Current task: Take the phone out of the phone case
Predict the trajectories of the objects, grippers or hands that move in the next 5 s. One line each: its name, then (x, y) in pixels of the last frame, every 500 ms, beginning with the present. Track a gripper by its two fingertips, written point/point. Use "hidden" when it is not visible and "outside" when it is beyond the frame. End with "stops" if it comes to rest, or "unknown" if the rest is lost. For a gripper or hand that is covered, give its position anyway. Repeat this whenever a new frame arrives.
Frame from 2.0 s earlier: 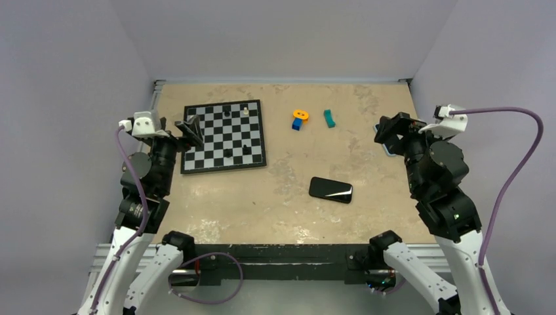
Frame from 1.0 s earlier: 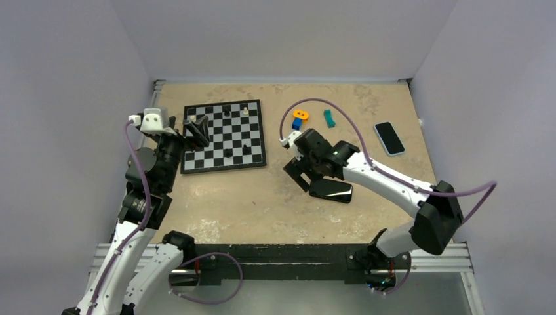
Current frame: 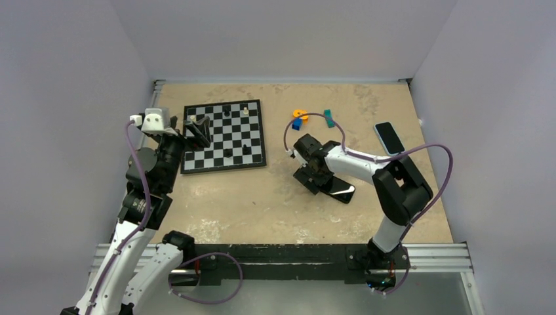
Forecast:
black phone: (334, 187) (337, 184) (339, 184) (334, 184) (327, 182) (321, 184) (313, 181) (302, 159) (294, 137) (282, 137) (288, 153)
black phone case: (334, 187) (337, 184) (339, 184) (334, 184) (327, 182) (321, 184) (313, 181) (302, 159) (294, 137) (282, 137) (288, 153)
robot's left gripper: (177, 116)/(207, 116) (178, 116)/(208, 116) (180, 117)/(210, 117) (189, 116)/(218, 118) (222, 122)/(247, 130) (229, 123)/(252, 134) (236, 128)/(258, 143) (252, 131)/(273, 150) (268, 139)/(284, 153) (272, 142)/(274, 144) (276, 158)/(277, 160)
robot's right gripper: (318, 189)/(333, 171) (317, 173)/(337, 167) (319, 176)/(341, 171) (321, 173)/(336, 172) (316, 166)/(337, 172) (310, 181)/(334, 182) (304, 177)/(320, 181) (305, 149)/(308, 164) (299, 125)/(294, 142) (284, 127)/(279, 145) (293, 143)/(310, 143)

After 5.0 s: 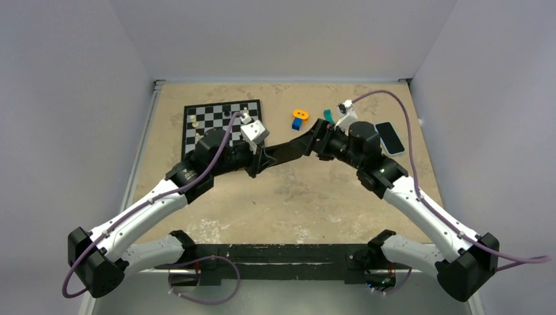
black phone: (288, 151) (291, 176) (291, 183) (293, 159) (289, 155) (283, 151) (265, 149) (268, 151) stops
black phone case: (288, 151) (291, 176) (291, 183) (293, 159) (289, 155) (283, 151) (265, 149) (268, 151) stops
robot's left gripper: (275, 156)/(277, 159) (283, 176)/(283, 179) (279, 173)/(282, 181) (269, 135)/(277, 150) (284, 134)/(285, 137) (283, 133)/(284, 135) (269, 135)/(271, 137) (271, 135)/(272, 136) (274, 135)/(275, 136) stops
robot's right gripper: (291, 142)/(308, 145) (292, 176)/(300, 159) (289, 182)/(290, 181) (296, 158)/(296, 157) (288, 152)/(289, 151) (282, 157)/(287, 149) (282, 168)/(292, 160) (284, 179)/(287, 170) (280, 176)/(280, 173) (283, 179)/(283, 177) (276, 176)/(276, 173)

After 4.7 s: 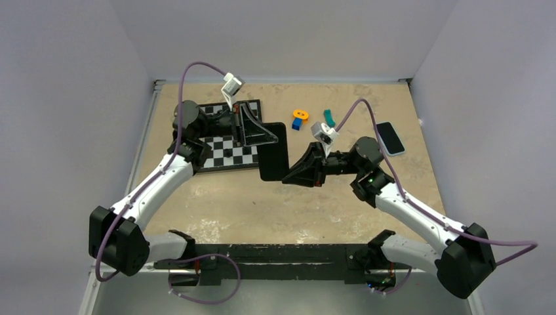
black phone: (273, 151) (268, 146) (264, 142) (267, 140) (265, 142) (263, 149) (261, 139) (260, 131) (260, 131) (258, 134) (257, 137)
black phone case: (273, 151) (268, 146) (264, 142) (267, 140) (265, 142) (263, 149) (261, 139) (260, 131) (260, 131) (258, 134) (257, 137)
robot's left gripper: (278, 136)/(278, 137) (275, 132)/(274, 133) (275, 127)/(275, 128) (282, 127)/(281, 127) (271, 122)/(271, 122) (267, 130)/(267, 129) (260, 116)/(259, 116) (257, 111)/(255, 111) (257, 111)/(256, 110) (256, 114)/(255, 112) (256, 121)/(255, 119)
robot's right gripper: (282, 179)/(282, 177) (272, 175)/(272, 173) (267, 170)/(267, 167) (271, 170)/(271, 167) (276, 163)/(276, 160) (290, 143)/(291, 142) (269, 177)/(271, 165) (260, 169)/(264, 158) (257, 163)/(261, 154) (256, 160)/(257, 159) (255, 164)/(256, 162)

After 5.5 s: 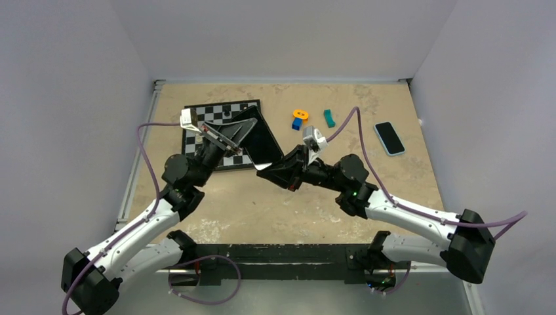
black phone: (259, 137) (260, 144) (260, 149) (261, 152) (261, 151) (259, 151) stops
black phone case: (259, 137) (260, 144) (260, 149) (261, 152) (261, 151) (259, 151) stops
robot's left gripper: (257, 121)/(257, 120) (262, 127)/(262, 127) (262, 131)/(263, 131) (265, 133)/(265, 133) (264, 131)/(263, 131) (257, 135)/(257, 135) (256, 133)/(257, 133) (259, 132)/(259, 132) (256, 132)/(256, 132) (257, 132)/(257, 132) (262, 130)/(263, 130)
robot's right gripper: (259, 169)/(259, 168) (264, 179)/(266, 170) (278, 188)/(279, 175) (274, 186)/(273, 178) (271, 180)/(270, 173) (281, 174)/(283, 168) (281, 174)/(280, 168) (277, 176)/(276, 171) stops

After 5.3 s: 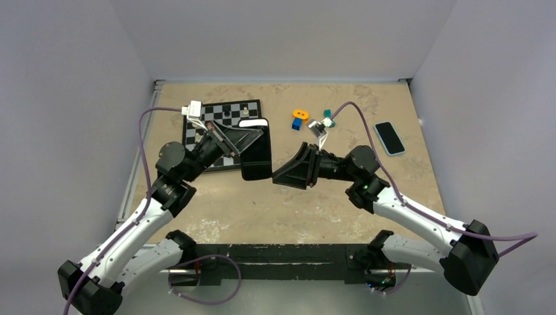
robot's left gripper: (261, 131)/(262, 130) (252, 132)/(252, 131) (249, 131)/(250, 131) (250, 132)/(251, 131) (251, 135)/(251, 134) (249, 134)/(250, 134) (251, 133)/(251, 133) (251, 134)/(251, 133) (252, 134)/(252, 134) (259, 140)/(259, 140) (248, 159)/(255, 170)
robot's right gripper: (272, 180)/(271, 175) (269, 181)/(268, 176) (268, 186)/(266, 181) (264, 186)/(263, 181) (265, 185)/(264, 180) (270, 186)/(268, 179) (268, 185)/(267, 179) (269, 187)/(268, 180) (266, 183)/(264, 178) (256, 175)/(256, 175) (267, 171)/(267, 171)

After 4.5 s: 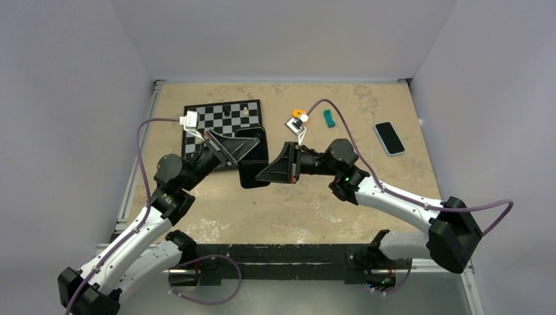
black phone: (253, 157) (264, 152) (269, 155) (270, 154) (274, 154) (285, 163) (295, 171) (301, 173) (302, 173) (305, 173) (310, 174)
black phone case: (253, 157) (264, 152) (269, 155) (270, 154) (269, 155) (257, 165) (245, 176) (246, 191) (245, 198) stops
robot's left gripper: (259, 140)/(259, 140) (247, 160)/(255, 171) (255, 173)/(258, 181) (257, 175)/(259, 182) (261, 173)/(263, 179) (262, 163)/(263, 163) (242, 183)/(245, 183) (246, 205)/(248, 205) (237, 208)/(246, 207) (218, 175)/(243, 174) (248, 171)/(269, 173)
robot's right gripper: (256, 175)/(256, 175) (267, 172)/(267, 172) (271, 175)/(271, 175) (272, 174)/(272, 174) (273, 174)/(273, 174) (269, 181)/(269, 180) (294, 188)/(294, 188) (302, 190)/(303, 189) (302, 189)/(303, 189) (303, 189)/(303, 189) (307, 189)/(308, 189)

